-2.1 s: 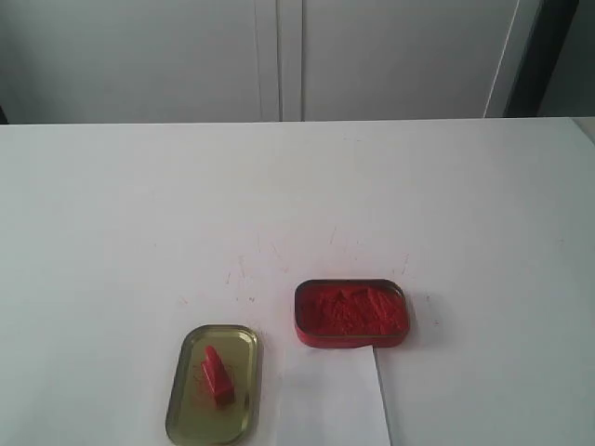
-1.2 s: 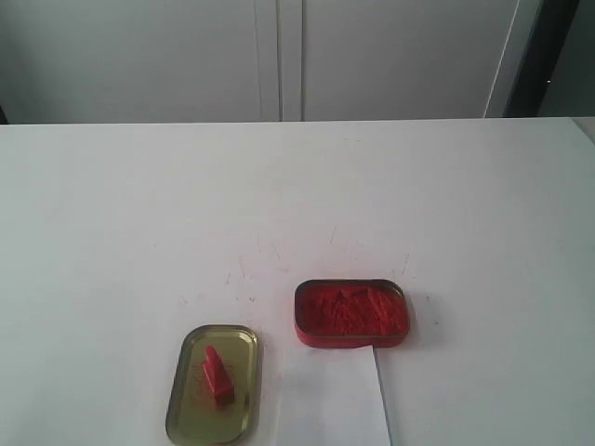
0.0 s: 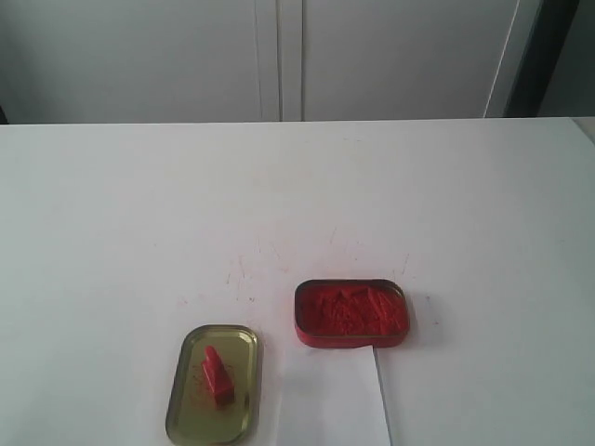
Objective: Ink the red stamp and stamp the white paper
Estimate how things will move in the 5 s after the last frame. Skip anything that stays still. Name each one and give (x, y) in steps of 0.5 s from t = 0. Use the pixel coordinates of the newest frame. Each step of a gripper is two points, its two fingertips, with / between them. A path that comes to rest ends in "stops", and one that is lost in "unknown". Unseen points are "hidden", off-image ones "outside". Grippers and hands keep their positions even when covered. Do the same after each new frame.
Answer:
robot's right gripper: outside outside outside outside outside outside (574, 279)/(574, 279) (547, 284)/(547, 284) (464, 285)/(464, 285) (376, 313)/(376, 313) (289, 335)/(289, 335)

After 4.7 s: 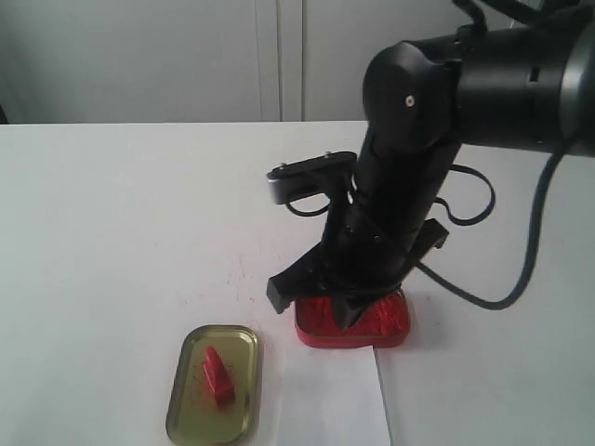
red stamp: (218, 377) (218, 377) (218, 377) (218, 377) (218, 377) (218, 379) (216, 378) (213, 368) (234, 324) (291, 288) (349, 277)
robot's right gripper: (342, 323)/(342, 323) (251, 346)/(251, 346) (206, 361)/(206, 361) (211, 343)/(211, 343) (207, 357)/(223, 347) (214, 382)/(232, 371) (214, 384)/(228, 375) (207, 369)/(220, 361) (227, 324)/(241, 316) (292, 289)/(305, 282) (349, 284)/(361, 278)

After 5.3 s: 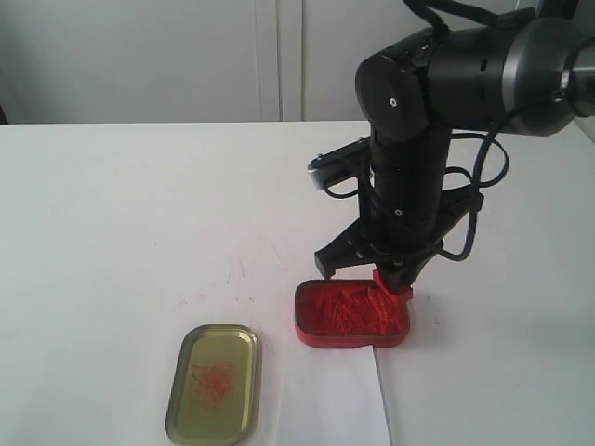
red stamp: (392, 282) (388, 287) (383, 292) (382, 298) (384, 302) (384, 303) (385, 302) (387, 292) (388, 290) stops
robot's right gripper: (388, 288)/(401, 282) (379, 289)/(391, 284) (374, 295)/(386, 291) (379, 303)/(391, 299) (380, 309)/(391, 304) (381, 311)/(392, 306) (379, 306)/(391, 301) (381, 290)/(392, 286) stops

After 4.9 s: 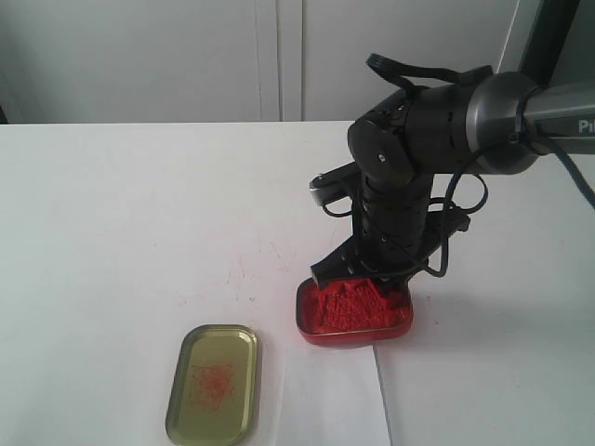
red stamp: (388, 290) (384, 282) (380, 280) (378, 286) (377, 284) (377, 282) (363, 334) (337, 369) hidden hidden hidden
robot's right gripper: (382, 291)/(393, 287) (380, 282)/(391, 278) (375, 280)/(385, 276) (372, 286)/(383, 282) (373, 285)/(384, 281) (372, 282)/(383, 278) (356, 335)/(366, 328) (331, 369)/(342, 360) (316, 381)/(327, 371) (314, 388)/(325, 378) (312, 391)/(323, 382)

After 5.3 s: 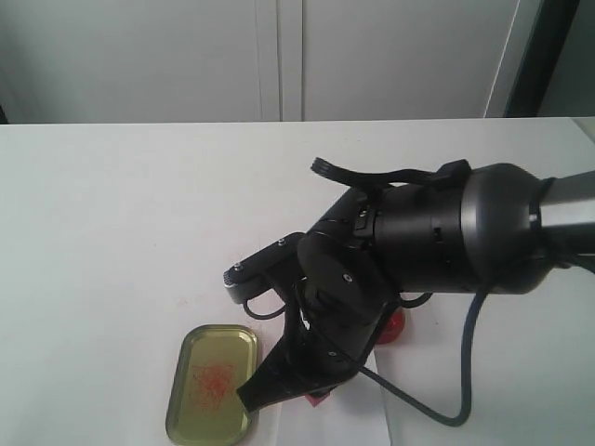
red stamp: (316, 385) (311, 389) (310, 389) (310, 389) (310, 389) (311, 383) (312, 377) (312, 373) hidden hidden hidden
robot's right gripper: (309, 386)/(320, 378) (306, 395)/(316, 387) (311, 405)/(321, 397) (308, 410)/(319, 403) (308, 410)/(319, 402) (306, 404)/(316, 397) (305, 394)/(315, 386) (308, 368)/(318, 361) (304, 350)/(314, 343) (298, 347)/(309, 340) (264, 276)/(275, 273)

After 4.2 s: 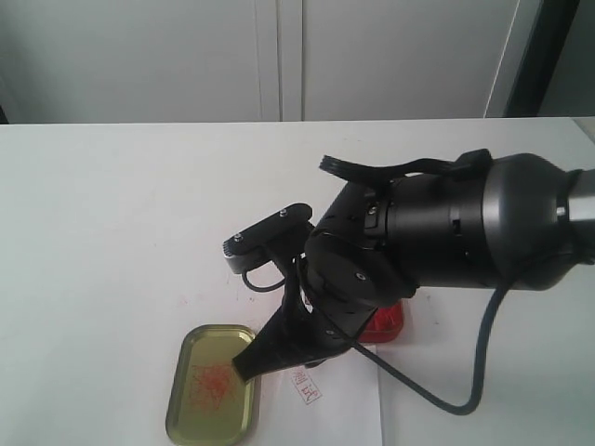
red stamp: hidden hidden (271, 229) (260, 219) (273, 226) (272, 254) (276, 257) (281, 259) stops
robot's right gripper: (303, 348)/(314, 341) (270, 334)/(281, 328) (265, 235)/(276, 234) (254, 223)/(263, 224) (262, 228)/(270, 232) (262, 253)/(269, 257) (263, 257)/(273, 262) (259, 251)/(282, 264) (266, 247)/(290, 259) (288, 229)/(314, 238) (301, 238)/(301, 238)

